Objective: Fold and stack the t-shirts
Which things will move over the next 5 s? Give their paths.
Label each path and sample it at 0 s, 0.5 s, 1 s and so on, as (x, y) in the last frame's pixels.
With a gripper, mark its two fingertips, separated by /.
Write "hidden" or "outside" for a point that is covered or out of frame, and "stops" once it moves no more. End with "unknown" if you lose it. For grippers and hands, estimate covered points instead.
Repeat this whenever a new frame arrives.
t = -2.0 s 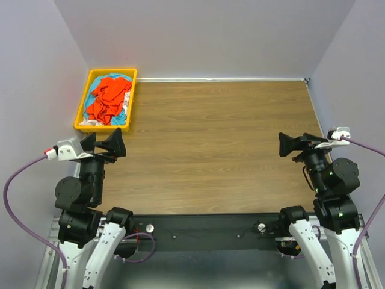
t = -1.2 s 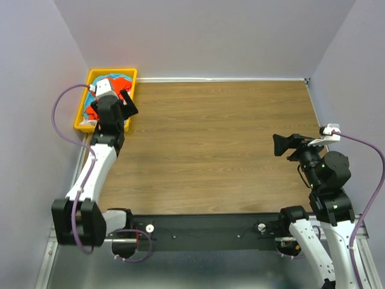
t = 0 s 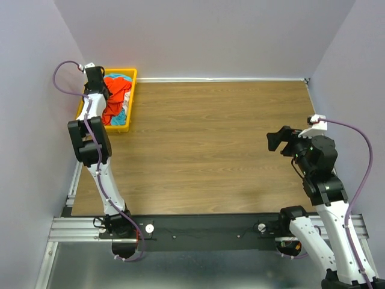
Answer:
orange t-shirt: (109, 99) (125, 78) (221, 95) (224, 149) (224, 160) (224, 160) (224, 160) (224, 160) (224, 160) (226, 159) (228, 158)
robot's left gripper: (102, 95)/(102, 95) (132, 44)/(132, 44) (171, 63)/(185, 65) (154, 102)/(174, 102) (143, 119)/(163, 117) (154, 139)/(172, 137) (161, 145)/(177, 145) (175, 156)/(191, 157) (186, 162)/(201, 165) (192, 164)/(207, 167) (196, 166)/(210, 169)
robot's right gripper: (268, 133)/(289, 135) (265, 133)/(286, 135) (267, 132)/(288, 133) (258, 137)/(278, 139) (247, 150)/(264, 154) (237, 153)/(252, 155) (236, 148)/(249, 150) (236, 155)/(246, 156) (235, 165)/(243, 165) (236, 168)/(239, 168) (249, 139)/(249, 139)

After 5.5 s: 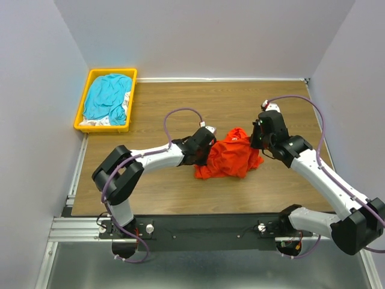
orange t-shirt: (230, 156) (189, 100) (188, 103) (221, 132) (232, 141) (232, 141) (232, 141) (229, 137) (227, 132) stops
robot's left gripper: (204, 161)/(204, 161) (155, 68)/(155, 68) (179, 45)/(188, 48) (184, 91)/(200, 98) (166, 145)/(174, 147) (168, 153)/(175, 154) (167, 153)/(174, 153) (163, 155)/(170, 155) (156, 156)/(169, 155) (150, 147)/(166, 143) (150, 148)/(165, 145)
robot's right gripper: (250, 139)/(250, 139) (249, 97)/(249, 97) (263, 95)/(263, 95) (277, 124)/(289, 129) (250, 126)/(264, 129) (243, 142)/(255, 145) (242, 141)/(254, 144) (244, 120)/(255, 125) (242, 117)/(255, 122) (237, 131)/(251, 136) (235, 131)/(249, 135)

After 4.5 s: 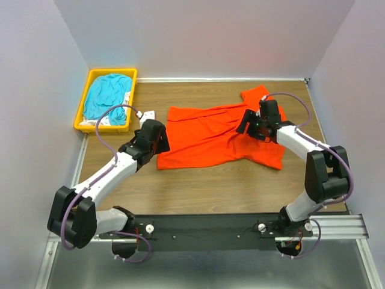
orange t-shirt: (227, 132) (227, 132) (227, 132) (227, 132) (227, 132) (227, 132) (227, 132) (227, 132) (225, 133) (218, 132) (214, 123)
robot's left gripper: (150, 147)/(166, 143) (150, 148)/(164, 144) (151, 144)/(162, 141) (155, 161)/(164, 158) (162, 160)/(167, 159) (159, 163)/(166, 162) (156, 168)/(163, 166) (156, 168)/(162, 166) (156, 167)/(156, 167) (142, 155)/(142, 155) (143, 150)/(143, 150)
robot's right gripper: (237, 130)/(251, 135) (235, 131)/(249, 136) (245, 124)/(260, 128) (249, 142)/(264, 145) (249, 144)/(264, 147) (248, 147)/(264, 150) (247, 148)/(262, 151) (246, 151)/(261, 154) (249, 148)/(264, 152) (247, 138)/(258, 140) (243, 114)/(255, 116)

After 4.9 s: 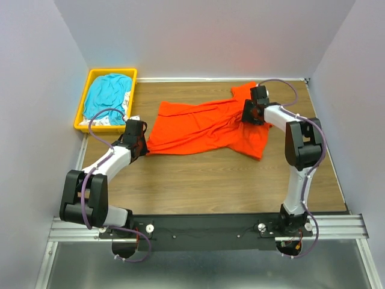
robot's left gripper: (142, 151)/(142, 151) (146, 147)/(146, 147) (147, 147)/(147, 147) (147, 147)/(147, 147) (147, 147)/(147, 147) (147, 147)/(147, 147) (147, 147)/(147, 147) (147, 146)/(147, 146) (147, 146)/(147, 146) (147, 146)/(147, 146) (147, 128)/(147, 128)
robot's right gripper: (243, 120)/(254, 122) (259, 128)/(271, 132) (259, 155)/(268, 159) (256, 152)/(265, 156) (258, 134)/(266, 138) (261, 136)/(269, 139) (262, 143)/(268, 146) (259, 142)/(265, 144) (260, 144)/(262, 145) (262, 143)/(262, 143) (273, 133)/(273, 133)

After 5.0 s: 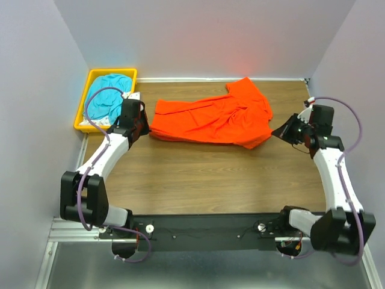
orange t-shirt: (218, 117) (221, 129) (220, 135) (219, 135) (218, 136) stops
robot's left gripper: (147, 128)/(147, 128) (144, 141)/(144, 141) (145, 151)/(145, 151) (142, 149)/(142, 149) (139, 153)/(144, 151) (132, 142)/(142, 139) (132, 140)/(142, 137) (133, 139)/(143, 137) (135, 140)/(145, 137) (149, 143)/(156, 142) (151, 159)/(157, 157)
robot's right gripper: (273, 133)/(273, 133) (273, 167)/(275, 168) (270, 164)/(276, 168) (268, 161)/(273, 166) (272, 153)/(279, 158) (234, 175)/(239, 175) (230, 182)/(234, 182) (226, 177)/(226, 177) (217, 178)/(222, 177) (259, 158)/(265, 161) (270, 167)/(275, 171)

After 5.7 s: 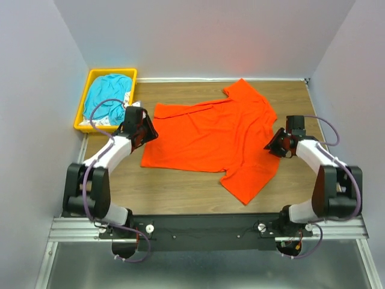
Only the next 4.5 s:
orange t-shirt: (218, 139) (218, 145) (219, 151) (219, 151) (219, 151) (219, 151) (219, 151) (219, 150) (217, 149) (215, 148)
robot's left gripper: (152, 137)/(158, 134) (154, 145)/(160, 143) (148, 157)/(155, 154) (150, 133)/(156, 129) (150, 127)/(155, 123) (148, 134)/(154, 130) (150, 131)/(154, 128) (151, 128)/(151, 128) (154, 104)/(154, 104) (153, 99)/(153, 99)
robot's right gripper: (265, 147)/(270, 151) (269, 150)/(273, 154) (278, 157)/(283, 162) (265, 127)/(271, 131) (263, 130)/(269, 134) (262, 131)/(268, 135) (262, 132)/(268, 136) (262, 132)/(268, 136) (262, 132)/(268, 135) (263, 126)/(268, 130)

